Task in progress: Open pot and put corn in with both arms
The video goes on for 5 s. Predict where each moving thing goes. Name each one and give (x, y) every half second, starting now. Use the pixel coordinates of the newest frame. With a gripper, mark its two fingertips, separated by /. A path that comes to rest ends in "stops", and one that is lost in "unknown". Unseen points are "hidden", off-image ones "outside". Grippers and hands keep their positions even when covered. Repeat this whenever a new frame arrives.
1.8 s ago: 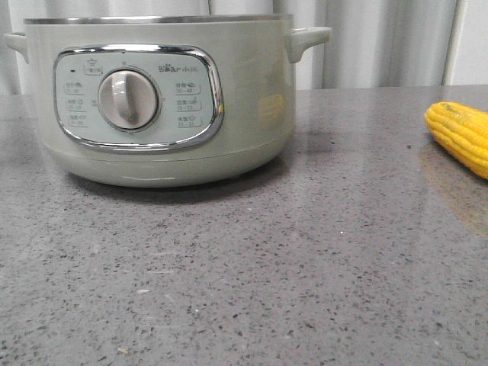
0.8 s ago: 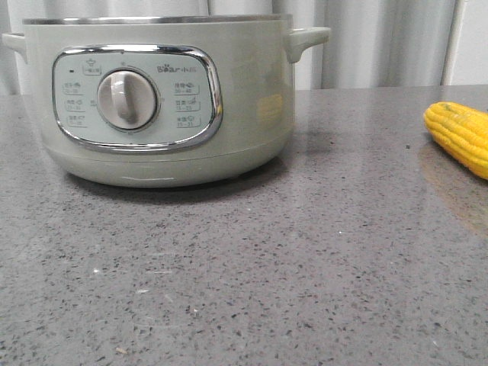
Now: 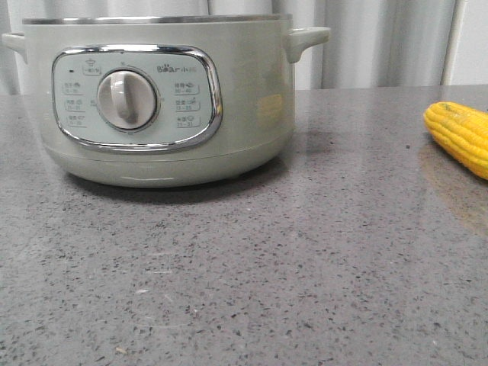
yellow corn cob: (464, 137) (464, 137) (461, 100) hidden (213, 12) hidden hidden hidden hidden hidden hidden
right gripper: outside (443, 93)/(486, 76) (435, 93)/(482, 76) outside (169, 18)/(227, 15) outside outside outside outside outside outside

